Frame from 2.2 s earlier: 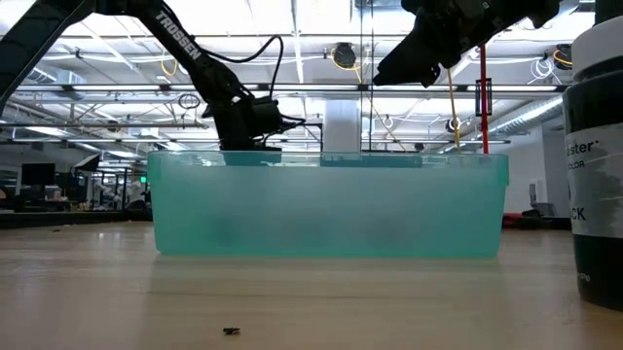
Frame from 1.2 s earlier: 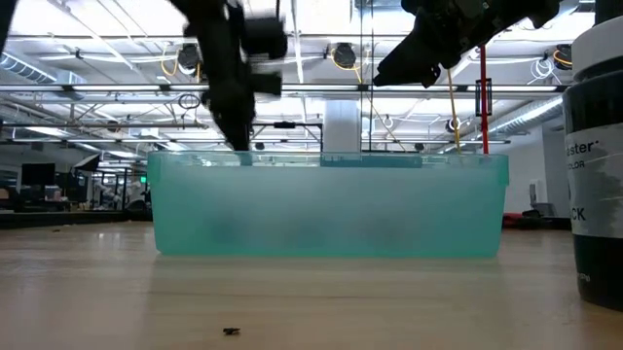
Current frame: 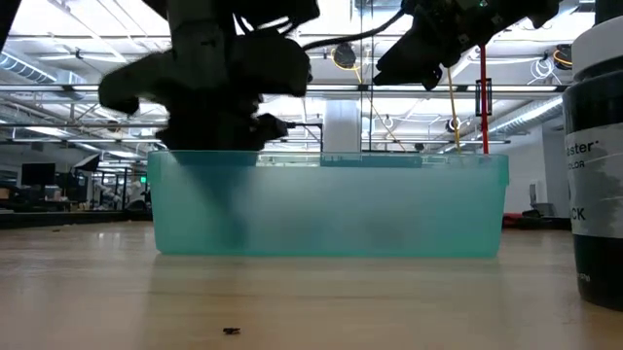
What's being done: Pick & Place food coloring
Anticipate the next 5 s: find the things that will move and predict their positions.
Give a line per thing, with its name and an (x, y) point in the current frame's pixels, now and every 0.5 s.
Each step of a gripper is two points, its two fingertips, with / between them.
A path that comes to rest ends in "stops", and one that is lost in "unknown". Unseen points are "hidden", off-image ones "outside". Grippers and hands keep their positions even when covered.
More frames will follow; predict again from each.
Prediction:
robot's left gripper: (248, 211)/(231, 213) (275, 106)/(264, 113) (276, 168)/(277, 169) (280, 207)/(280, 211) (274, 208)/(275, 214) (275, 210)/(276, 214) (275, 212)/(275, 214) (276, 210)/(276, 211) (279, 133)/(278, 133) (292, 127)/(290, 126) (284, 158)/(283, 158)
robot's right gripper: (372, 64)/(372, 76) (373, 66)/(373, 77) (374, 67)/(373, 78) (374, 68)/(373, 78) (375, 69)/(374, 79) (375, 69)/(374, 79) (375, 69)/(374, 79) (375, 69)/(374, 79) (375, 70)/(374, 80) (405, 147)/(410, 149) (402, 203)/(404, 200)

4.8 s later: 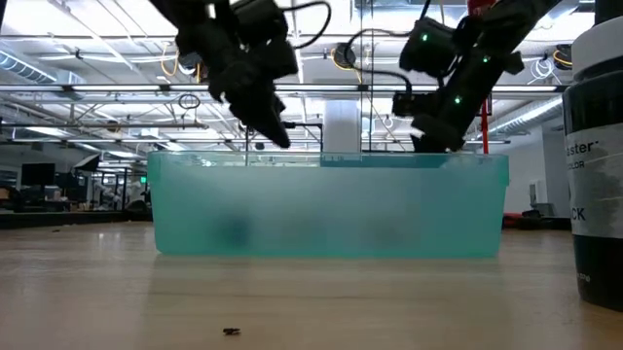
white-capped food coloring bottle: hidden hidden hidden hidden hidden hidden (349, 140) (344, 131) stops
robot's left gripper: (290, 148)/(289, 148) (276, 159)/(275, 159) (281, 153)/(281, 153) (281, 153)/(281, 152) (283, 152)/(282, 151) (282, 152)/(282, 151) (313, 118)/(314, 117) (338, 134)/(341, 133) (340, 128)/(343, 126) (348, 119)/(349, 118) (342, 135)/(344, 134)
robot's right gripper: (401, 181)/(405, 180) (400, 210)/(399, 206) (400, 212)/(399, 209) (396, 213)/(391, 209) (398, 236)/(391, 231) (385, 229)/(384, 228) (358, 159)/(357, 158) (338, 127)/(337, 126) stops

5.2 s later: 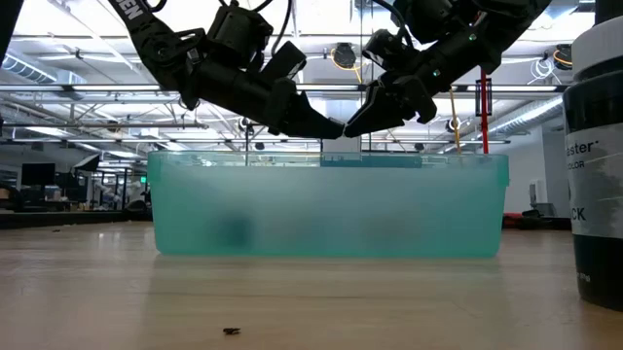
white-capped food coloring bottle: (341, 127) (340, 127) (335, 115) (313, 70) (304, 63) (303, 67) (303, 71) (304, 68) (306, 65) hidden hidden
robot's left gripper: (342, 134)/(345, 133) (343, 133)/(344, 133) (340, 128)/(341, 128) (311, 64)/(310, 62) (304, 68)/(303, 67) (305, 77)/(304, 75) (305, 76)/(304, 75) (305, 76)/(305, 74) (305, 81)/(302, 72) (305, 82)/(303, 73) (304, 121)/(307, 114)
robot's right gripper: (339, 129)/(339, 129) (340, 130)/(339, 129) (346, 137)/(347, 135) (340, 123)/(343, 122) (306, 63)/(310, 66) (306, 61)/(309, 64) (306, 63)/(309, 66) (307, 65)/(308, 65) (311, 49)/(312, 49) (313, 44)/(313, 44) (336, 114)/(339, 115)

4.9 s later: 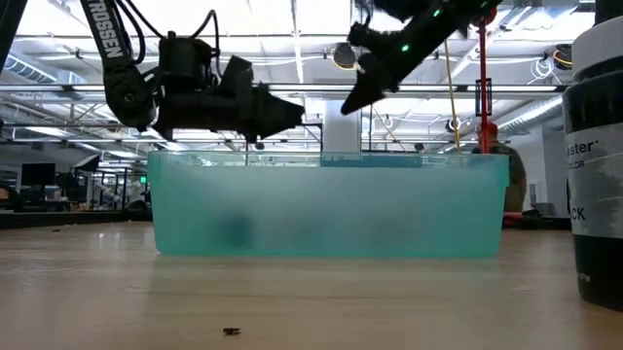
robot's left gripper: (305, 117)/(307, 109) (302, 131)/(306, 125) (301, 144)/(305, 139) (301, 119)/(299, 112) (291, 123)/(289, 116) (291, 124)/(289, 117) (291, 124)/(289, 117) (288, 134)/(287, 128) (290, 131)/(290, 126) (290, 128)/(290, 123) (286, 121)/(280, 113)
robot's right gripper: (339, 107)/(340, 107) (328, 184)/(341, 185) (326, 196)/(342, 198) (331, 215)/(347, 219) (340, 222)/(352, 223) (333, 225)/(342, 227) (340, 231)/(343, 231) (311, 163)/(313, 163) (286, 130)/(287, 130) stops

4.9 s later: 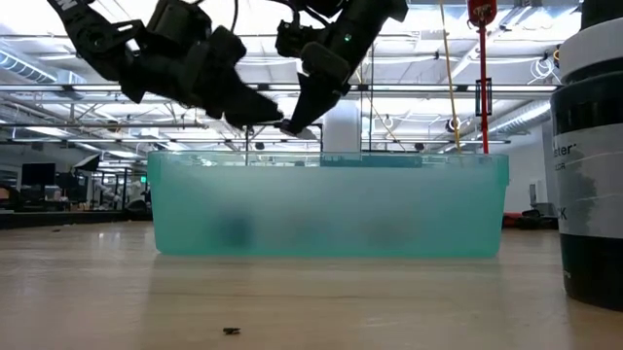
white-capped food coloring bottle: (295, 129) (291, 127) (288, 124) (288, 122) (292, 119) (294, 109) (296, 94) (298, 80) stops
robot's left gripper: (287, 115)/(282, 107) (287, 121)/(283, 113) (287, 121)/(284, 115) (286, 120)/(285, 118) (289, 112)/(289, 111) (293, 96)/(293, 95) (293, 79)/(293, 77) stops
robot's right gripper: (289, 130)/(289, 130) (280, 123)/(280, 123) (276, 120)/(277, 120) (277, 120)/(278, 120) (288, 112)/(290, 113) (333, 97)/(336, 98) (329, 77)/(333, 81) (305, 75)/(311, 82) (301, 73)/(306, 79) stops

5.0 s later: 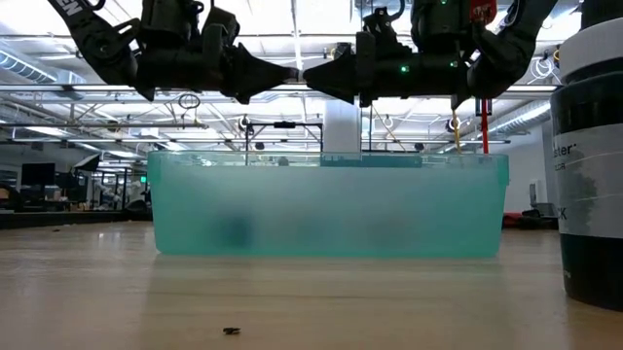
white-capped food coloring bottle: (298, 76) (297, 74) (297, 74) (300, 75) (314, 65) hidden hidden hidden hidden hidden hidden
robot's left gripper: (293, 75)/(293, 73) (293, 74)/(293, 72) (293, 75)/(293, 73) (294, 78)/(293, 75) (293, 83)/(294, 74) (292, 97)/(292, 89) (291, 99)/(292, 91) (291, 99)/(292, 91) (291, 99)/(292, 91) (247, 87)/(246, 76) (187, 78)/(179, 62)
robot's right gripper: (301, 72)/(306, 78) (296, 71)/(301, 78) (296, 71)/(299, 75) (298, 73)/(299, 74) (314, 64)/(314, 64) (360, 130)/(359, 131) (382, 202)/(380, 202) (380, 212)/(374, 211) (364, 154)/(359, 156) (485, 97)/(487, 108) (537, 130)/(538, 138)

